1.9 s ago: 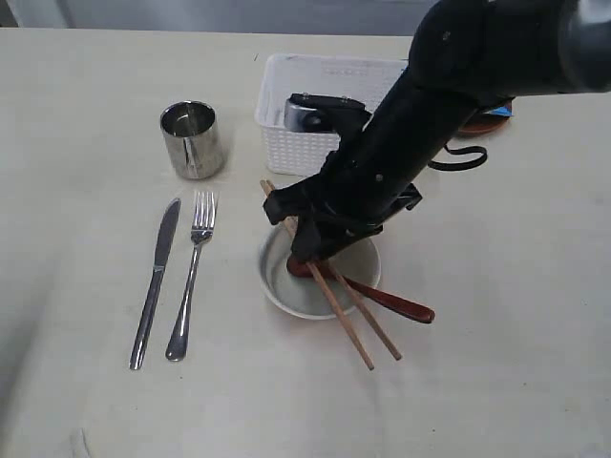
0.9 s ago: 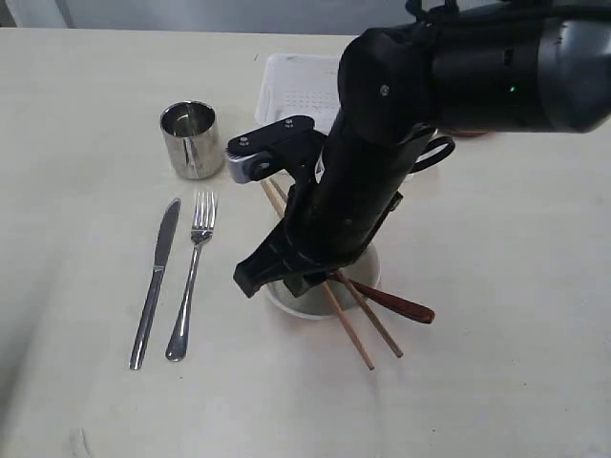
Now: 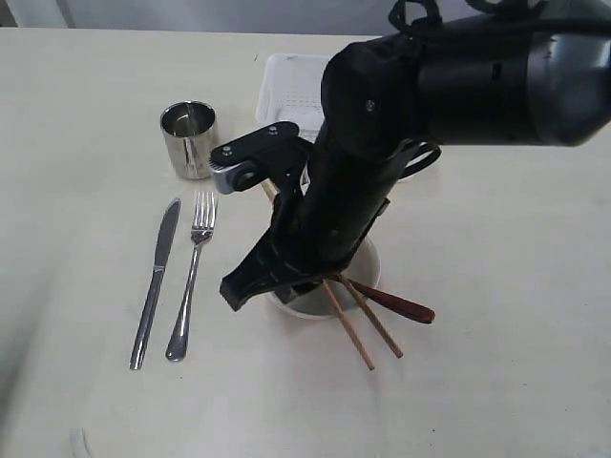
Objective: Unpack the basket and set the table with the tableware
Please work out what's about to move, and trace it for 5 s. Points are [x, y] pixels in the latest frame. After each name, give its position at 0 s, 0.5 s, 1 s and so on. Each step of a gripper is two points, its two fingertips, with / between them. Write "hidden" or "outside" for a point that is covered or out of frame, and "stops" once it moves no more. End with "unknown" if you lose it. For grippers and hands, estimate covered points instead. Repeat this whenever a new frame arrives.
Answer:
wooden chopstick: [317, 275] [317, 275] [320, 273] [324, 271] [327, 269] stops
white plastic basket: [346, 117] [346, 117] [346, 117] [346, 117] [346, 117] [346, 117] [346, 117] [346, 117] [346, 117] [330, 115] [341, 81]
robot's right gripper: [278, 297]/[294, 286] [289, 292]/[292, 289] [304, 289]/[308, 286] [310, 284]/[313, 281] [316, 277]/[320, 274] [305, 240]/[308, 238] [432, 104]/[436, 104] [456, 55]/[481, 56] [376, 2]/outside [351, 73]/[363, 56] [352, 57]/[353, 55]

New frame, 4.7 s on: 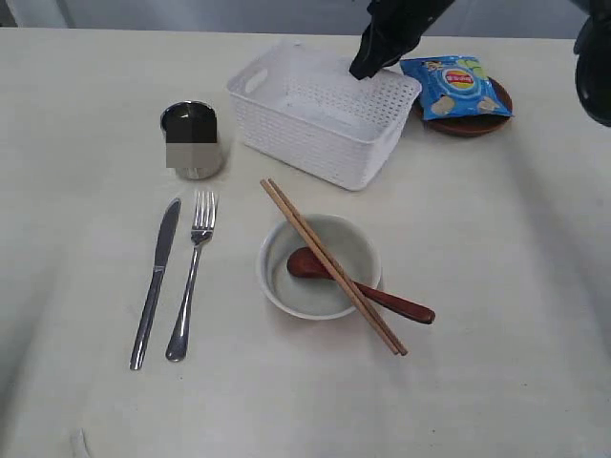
white plastic basket: [323, 114] [353, 60] [492, 0] [530, 41] [569, 83] [494, 74] [427, 82] [494, 105] [449, 106] [461, 104] [462, 104]
blue chip bag: [455, 88] [455, 88] [455, 88] [455, 88] [455, 88] [385, 87] [317, 97] [312, 98] stops
brown round plate: [460, 104] [460, 104] [460, 104] [460, 104] [460, 104] [388, 104] [320, 114] [314, 114] stops
robot's right gripper: [352, 77]/[354, 73] [379, 13]/[381, 11] outside outside outside [526, 63]/[528, 63] [458, 75]/[460, 75] [537, 100]/[539, 101] [496, 102]/[499, 102] [509, 101]/[512, 101] [502, 62]/[548, 66]

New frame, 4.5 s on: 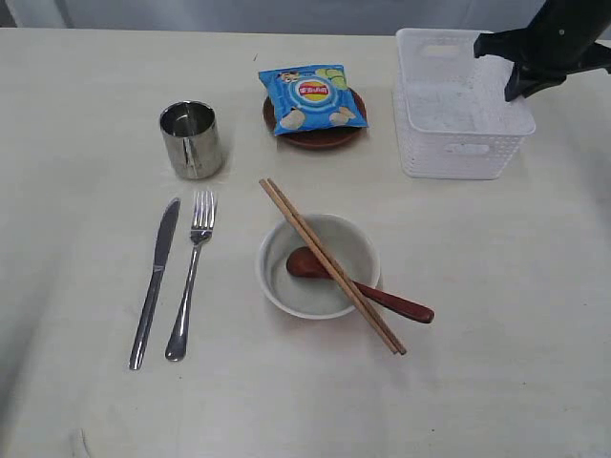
robot's right gripper: [509, 101]/[512, 101] [502, 62]/[548, 66] outside outside outside outside outside outside outside outside outside

